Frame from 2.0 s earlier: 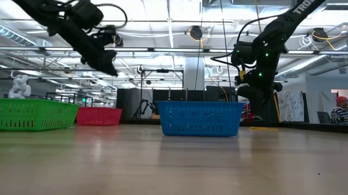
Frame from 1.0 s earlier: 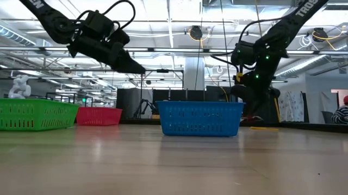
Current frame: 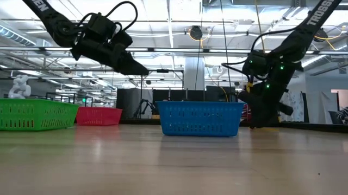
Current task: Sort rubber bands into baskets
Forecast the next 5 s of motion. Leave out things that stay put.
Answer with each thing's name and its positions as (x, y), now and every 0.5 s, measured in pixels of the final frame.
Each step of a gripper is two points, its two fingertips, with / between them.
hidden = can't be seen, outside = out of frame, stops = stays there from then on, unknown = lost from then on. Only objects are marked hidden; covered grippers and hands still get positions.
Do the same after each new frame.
yellow rubber band: (264, 128) (228, 106) (197, 80) (192, 74) (192, 73) (192, 75) (191, 76) (184, 77) (156, 83) (115, 94) (103, 101)
robot's left gripper: (148, 73)/(148, 72) (154, 64)/(153, 62) (157, 69)/(156, 67) (173, 64)/(173, 63) (179, 55)/(179, 61) (189, 61)/(189, 67) (189, 63)/(189, 68) (188, 67)/(188, 67) (162, 74)/(162, 75) (108, 88)/(108, 88) (102, 92)/(103, 93)
robot's right gripper: (254, 132)/(260, 133) (224, 112)/(224, 112) (193, 71)/(193, 71) (185, 56)/(185, 56) (188, 63)/(188, 63) (188, 63)/(188, 63) (189, 64)/(189, 64) (188, 62)/(188, 62) (189, 65)/(190, 66) (196, 76)/(196, 76) (196, 76)/(196, 76)

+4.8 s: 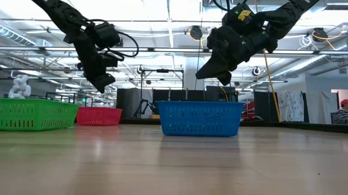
yellow rubber band: hidden hidden hidden hidden hidden hidden hidden hidden (141, 89) (108, 93) (108, 104)
robot's left gripper: (102, 92)/(103, 92) (100, 94)/(101, 95) (100, 94)/(102, 96) (132, 86)/(135, 85) (159, 109)/(163, 109) (168, 123)/(173, 123) (165, 127)/(167, 127) (163, 124)/(163, 124) (142, 82)/(142, 82) (102, 82)/(102, 82) (108, 99)/(108, 99)
robot's right gripper: (196, 76)/(196, 76) (196, 76)/(196, 76) (196, 75)/(196, 76) (195, 75)/(195, 76) (195, 75)/(195, 76) (195, 75)/(195, 76) (196, 75)/(196, 76) (196, 75)/(196, 76) (199, 80)/(199, 81) (202, 83)/(202, 84) (198, 78)/(198, 79)

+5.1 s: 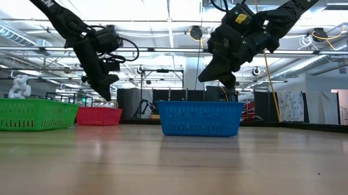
yellow rubber band: hidden hidden hidden hidden hidden hidden hidden hidden hidden (304, 73) (227, 35)
robot's left gripper: (109, 100)/(109, 100) (106, 98)/(109, 100) (134, 78)/(134, 75) (150, 43)/(143, 39) (140, 61)/(133, 58) (140, 63)/(134, 60) (141, 64)/(134, 61) (139, 66)/(132, 64) (142, 64)/(135, 61) (162, 52)/(147, 45) (177, 2)/outside
robot's right gripper: (198, 78)/(198, 79) (199, 78)/(199, 79) (198, 48)/(198, 50) (316, 36)/(317, 38) outside outside outside outside outside (316, 40)/(316, 40) outside

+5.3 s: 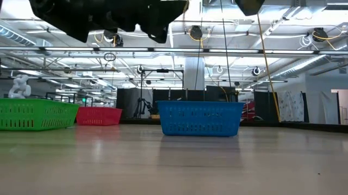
yellow rubber band: (209, 14) (211, 23) (201, 36) (200, 38) (187, 70) (139, 53) (111, 70) (109, 96) (108, 106) hidden hidden
robot's left gripper: (185, 4)/outside (202, 21)/outside (212, 25)/(209, 6) (211, 23)/(211, 23) (197, 43)/(197, 43) (146, 28)/(146, 28) (114, 56)/(114, 56) (109, 88)/(109, 88) (106, 98)/(106, 98) (103, 95)/(106, 99) (92, 97)/(95, 103)
robot's right gripper: outside outside outside outside (209, 19)/(209, 31) (225, 10)/(221, 27) (223, 77)/(219, 83) (222, 79)/(218, 85) (220, 75)/(216, 83) stops

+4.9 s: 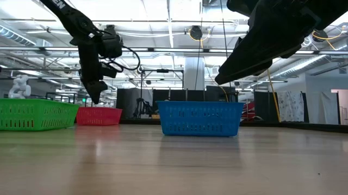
robot's left gripper: (93, 97)/(96, 104) (101, 90)/(104, 90) (120, 54)/(118, 45) (116, 18)/(110, 3) (108, 32)/(104, 19) (107, 42)/(102, 30) (108, 44)/(102, 32) (106, 60)/(103, 48) (105, 65)/(102, 54) stops
robot's right gripper: (220, 75)/(216, 83) (207, 46)/(206, 57) outside/(203, 9) outside/(217, 4) (242, 7)/(242, 11) (259, 27)/(259, 28) (262, 56)/(262, 56) (273, 57)/(272, 57) stops

